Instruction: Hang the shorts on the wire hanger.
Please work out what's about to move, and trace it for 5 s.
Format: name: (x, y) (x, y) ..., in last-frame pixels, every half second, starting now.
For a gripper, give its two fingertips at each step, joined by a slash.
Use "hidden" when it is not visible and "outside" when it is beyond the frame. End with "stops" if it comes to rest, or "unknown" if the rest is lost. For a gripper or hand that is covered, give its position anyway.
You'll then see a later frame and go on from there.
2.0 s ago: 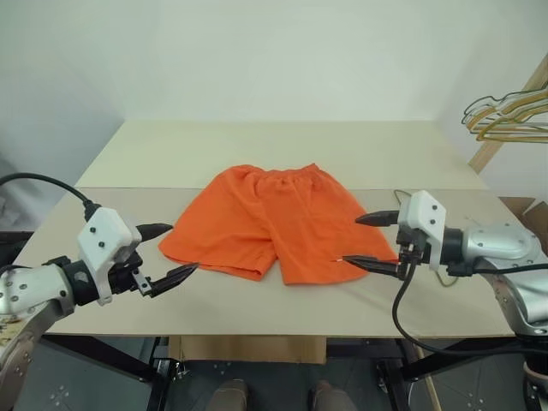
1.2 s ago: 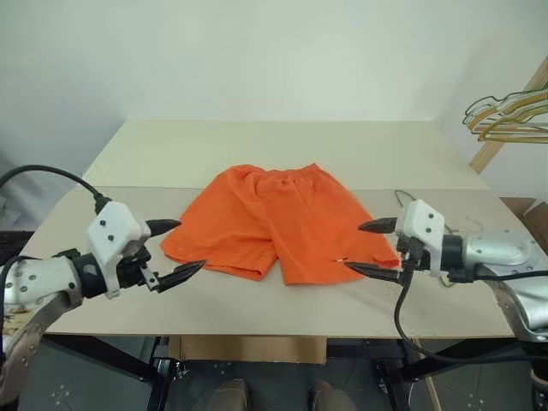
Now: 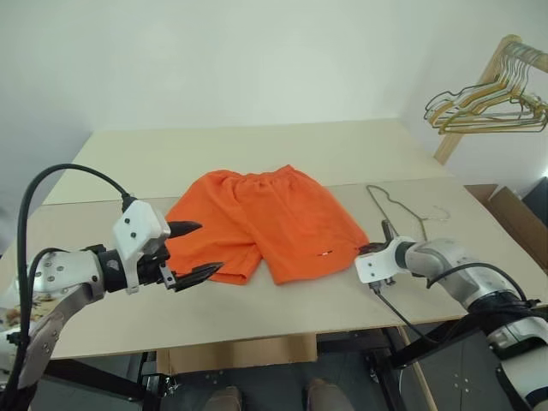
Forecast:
orange shorts: (258, 228) (234, 235) (222, 238) (212, 239) (201, 238) (186, 247) (175, 250) (181, 251) (212, 245) (224, 256) (236, 267)
olive wire hanger: (407, 222) (407, 222) (405, 220) (397, 215) (390, 213) (387, 213) (386, 213) (391, 214) (388, 214) (382, 213) (375, 213)
left gripper: (202, 225)/(223, 264) (212, 228)/(231, 268) (231, 238)/(248, 275) (265, 263)/(279, 290) (258, 275)/(261, 278) (213, 288)/(215, 290) (190, 291)/(191, 293) (185, 296)/(186, 298) (202, 284)/(202, 287) (194, 302)/(193, 311) (185, 321)/(183, 335)
right gripper: (357, 248)/(357, 251) (290, 264)/(290, 269) (278, 264)/(281, 284) (312, 253)/(320, 291) (320, 253)/(325, 295) (294, 228)/(296, 265) (272, 215)/(276, 237) (276, 221)/(278, 225) (318, 214)/(320, 218) (330, 235)/(331, 244) (342, 255)/(343, 270)

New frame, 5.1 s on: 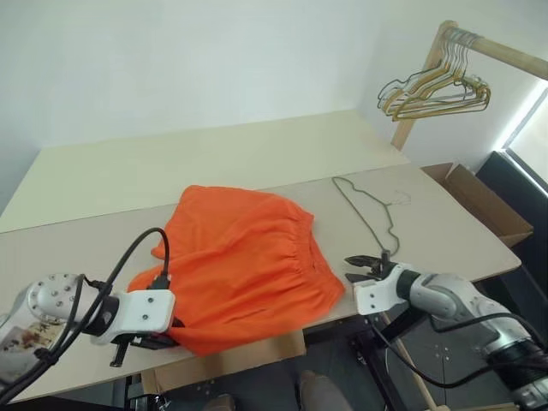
orange shorts: (239, 270) (240, 275) (241, 278) (234, 281) (228, 283) (229, 282) (233, 281) (233, 281) (233, 281) (230, 282) (224, 285)
olive wire hanger: (374, 212) (382, 215) (390, 217) (379, 219) (370, 221) (371, 224) (372, 227) (374, 227) (375, 212) (360, 166) (312, 162)
left gripper: (183, 325)/(181, 340) (201, 269)/(200, 301) (228, 214)/(237, 250) (233, 215)/(242, 251) (237, 216)/(246, 253) (238, 222)/(246, 259) (239, 225)/(246, 263) (238, 226)/(245, 264) (238, 220)/(246, 259) (235, 181)/(247, 216) (236, 154)/(250, 186)
right gripper: (344, 259)/(345, 275) (377, 239)/(371, 263) (405, 219)/(392, 244) (404, 227)/(400, 247) (402, 235)/(406, 251) (401, 245)/(403, 260) (400, 255)/(398, 262) (404, 247)/(405, 254) (397, 233)/(400, 238) (400, 189)/(401, 192) (383, 161)/(382, 165)

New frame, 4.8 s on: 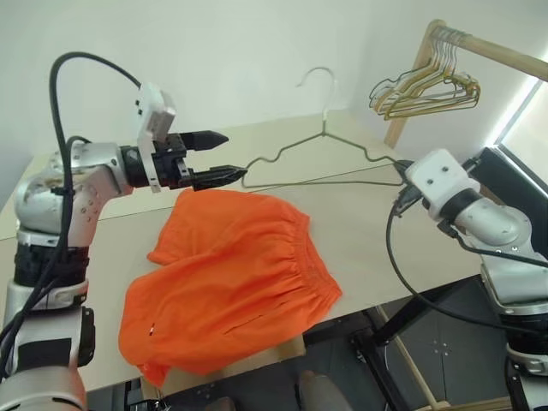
orange shorts: (226, 284) (220, 287) (215, 289) (214, 289) (214, 289) (216, 289) (219, 288) (220, 287) (222, 285) (226, 284) (232, 282)
olive wire hanger: (325, 155) (292, 172) (292, 171) (290, 166) (289, 171) (289, 192) (291, 201) (290, 198) (307, 197) (375, 246) (378, 265)
left gripper: (229, 139)/(247, 170) (248, 178)/(254, 210) (243, 201)/(246, 227) (241, 215)/(243, 223) (239, 215)/(240, 220) (235, 219)/(235, 223) (235, 221)/(235, 225) (235, 219)/(235, 223) (238, 205)/(234, 235) (240, 187)/(238, 232) (245, 199)/(247, 246)
right gripper: (395, 162)/(394, 165) (366, 160)/(365, 164) (367, 159)/(365, 162) (367, 153)/(365, 156) (366, 164)/(352, 194) (355, 185)/(346, 220) (346, 203)/(339, 231) (340, 219)/(335, 231) (352, 243)/(350, 247) (398, 302)/(398, 307) (400, 324)/(400, 327)

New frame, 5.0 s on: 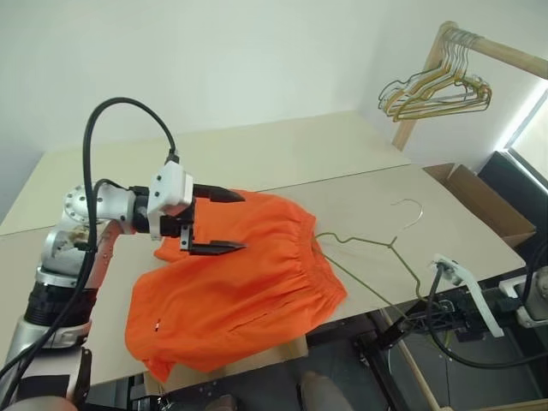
orange shorts: (232, 282) (239, 278) (244, 277) (245, 275) (248, 273) (242, 263) (224, 273) (212, 285) (206, 289) stops
olive wire hanger: (378, 265) (374, 265) (367, 265) (348, 256) (339, 243) (315, 200) (287, 200) (279, 203) (276, 204) (277, 200) (279, 190)
left gripper: (245, 199)/(247, 246) (241, 203)/(242, 249) (236, 205)/(239, 252) (235, 205)/(237, 252) (234, 205)/(236, 252) (230, 181)/(230, 229) (238, 176)/(229, 220) (234, 191)/(227, 223) (229, 208)/(228, 217) (229, 213)/(229, 216) (230, 215)/(231, 218)
right gripper: (400, 324)/(400, 327) (392, 322)/(392, 325) (379, 322)/(379, 325) (356, 300)/(356, 303) (345, 283)/(345, 286) (338, 244)/(337, 247) (330, 237)/(329, 240) (327, 238)/(326, 241) (328, 237)/(327, 240) (362, 220)/(352, 236) (415, 203)/(394, 226)

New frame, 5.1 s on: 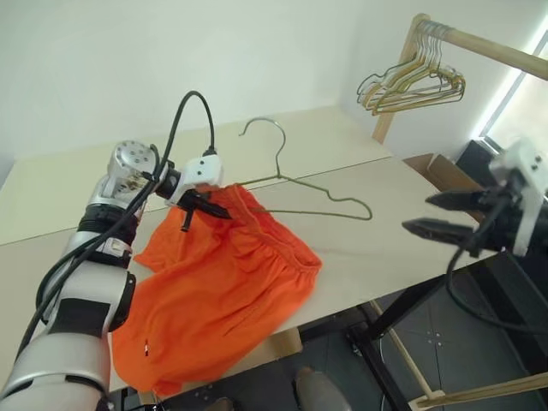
orange shorts: (209, 289) (207, 286) (208, 285) (217, 284) (250, 288) (262, 286) (263, 287) (260, 287) (251, 289) (254, 287) (257, 284)
olive wire hanger: (280, 188) (279, 172) (278, 169) (274, 174) (260, 207) (259, 202) (259, 220) (256, 229) (257, 227) (260, 225) (263, 223)
left gripper: (230, 215)/(231, 218) (231, 208)/(232, 211) (229, 205)/(230, 209) (226, 209)/(227, 212) (213, 228)/(213, 232) (215, 225)/(215, 228) (211, 235)/(211, 237) (208, 238)/(208, 242) (207, 239)/(207, 243) (210, 237)/(210, 241) (212, 235)/(212, 239)
right gripper: (426, 199)/(402, 224) (338, 267)/(320, 285) (303, 266)/(289, 277) (304, 264)/(303, 268) (339, 250)/(339, 253) (349, 246)/(349, 249) (350, 245)/(350, 248) (347, 241)/(345, 248) (346, 227)/(335, 247) (324, 238)/(318, 250) (302, 249)/(301, 254)

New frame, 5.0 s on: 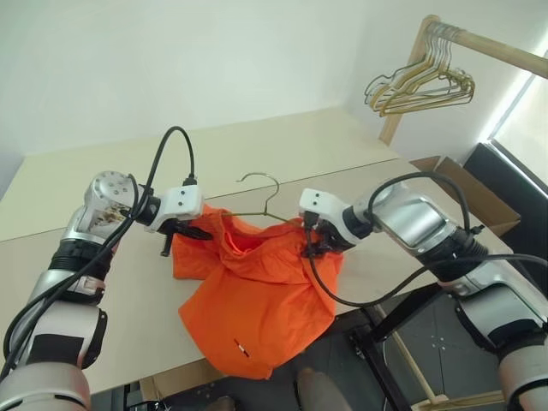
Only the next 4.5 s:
orange shorts: (257, 284) (270, 287) (303, 282) (383, 257) (463, 232) (489, 242) (495, 253) (497, 256) (495, 259) (493, 261)
olive wire hanger: (263, 223) (285, 216) (313, 212) hidden hidden hidden hidden hidden hidden hidden
left gripper: (212, 235)/(212, 239) (221, 207)/(219, 233) (227, 171)/(227, 210) (245, 154)/(250, 193) (263, 137)/(274, 176) (268, 138)/(280, 176) (268, 141)/(280, 181) (270, 145)/(280, 185) (266, 140)/(277, 179) (260, 134)/(273, 172)
right gripper: (302, 249)/(301, 254) (320, 260)/(319, 264) (354, 263)/(353, 266) (427, 231)/(426, 235) (499, 200)/(498, 204) outside outside outside outside outside

